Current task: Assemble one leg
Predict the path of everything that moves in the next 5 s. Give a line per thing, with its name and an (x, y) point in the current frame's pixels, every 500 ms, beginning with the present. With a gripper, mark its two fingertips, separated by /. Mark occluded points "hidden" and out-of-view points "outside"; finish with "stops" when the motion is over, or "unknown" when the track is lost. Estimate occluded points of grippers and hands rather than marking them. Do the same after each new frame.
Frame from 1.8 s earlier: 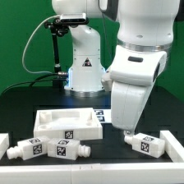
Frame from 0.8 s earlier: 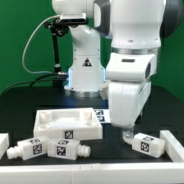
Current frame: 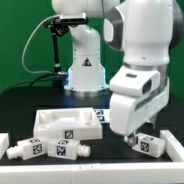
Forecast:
white table leg with tags: (146, 145) (144, 141) (145, 131) (160, 108) (161, 122) (162, 125) stops
gripper: (134, 143)/(147, 131) (137, 151)/(150, 140) (134, 131)/(141, 127) (161, 108)/(168, 106) (156, 127)/(163, 124) (154, 129)/(166, 123) (121, 102)/(140, 96) (115, 102)/(134, 96) (85, 112)/(102, 103) (82, 111)/(99, 102) (68, 142)/(85, 130)

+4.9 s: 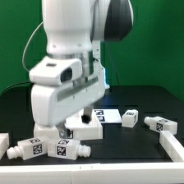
white table leg with tags: (68, 149) (64, 150) (65, 150) (76, 138) (45, 111) (22, 107) (16, 114) (9, 123) (4, 124) stops
gripper: (65, 136)/(83, 124) (62, 154)/(80, 142) (60, 156)/(77, 143) (71, 143)/(79, 138) (44, 109)/(53, 106) (15, 111)/(24, 107) (14, 120)/(23, 116) (3, 127)/(12, 122) (1, 126)/(10, 122) (2, 114)/(26, 108) (22, 120)/(47, 115)

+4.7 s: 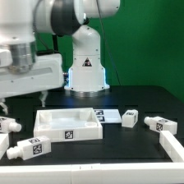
white square tabletop: (68, 125) (68, 125) (68, 125) (73, 124) (85, 127) (106, 136) (128, 146) (127, 145) (132, 147) (136, 149) (136, 149)
gripper: (11, 113)/(37, 108) (22, 119)/(47, 115) (30, 130)/(55, 126) (39, 129)/(47, 128) (41, 121)/(43, 121) (70, 132)/(72, 132) (84, 145)/(87, 145) (84, 147)/(87, 146) (91, 152)/(94, 152) (91, 155)/(94, 155) (89, 140)/(112, 139)

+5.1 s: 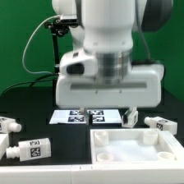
white table leg with tags: (130, 118) (130, 118) (130, 118) (130, 118) (130, 118) (130, 118) (130, 118) (129, 118) (131, 110) (133, 103) (133, 92)
gripper: (93, 130)/(116, 129) (97, 116)/(128, 115) (109, 101)/(137, 101) (107, 101)/(135, 102) (114, 104)/(140, 108) (112, 113)/(136, 117) (114, 116)/(137, 121) (120, 117)/(130, 119) (121, 105)/(132, 107) (125, 96)/(137, 96) (121, 81)/(136, 81)

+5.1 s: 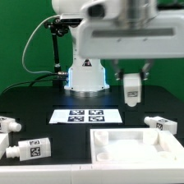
white table leg with tags: (133, 89) (153, 96) (168, 102) (163, 118) (169, 130) (170, 135) (171, 137) (168, 138) (165, 139) stops
white square tabletop: (136, 149) (136, 149) (136, 149) (136, 149) (136, 149) (136, 149) (136, 149) (134, 148) (132, 149) stops
gripper: (129, 79)/(144, 79) (143, 83)/(158, 82) (156, 85)/(173, 83) (156, 102)/(171, 102) (161, 110)/(175, 109) (163, 117)/(177, 117) (163, 119)/(178, 119) (159, 122)/(174, 121) (157, 122)/(171, 121) (147, 123)/(179, 122) (144, 123)/(178, 122)

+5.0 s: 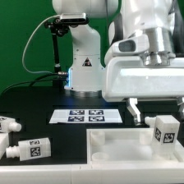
white square tabletop: (132, 149) (132, 149) (132, 149) (135, 149) stops
gripper: (144, 123)/(178, 122) (150, 127)/outside (154, 129)/(180, 128) (159, 127)/(176, 128) (155, 126)/(166, 128) (164, 124)/(169, 128) (167, 124)/(174, 127) (152, 119)/(182, 123) (150, 123)/outside (160, 124)/(175, 126) (164, 125)/(174, 128)

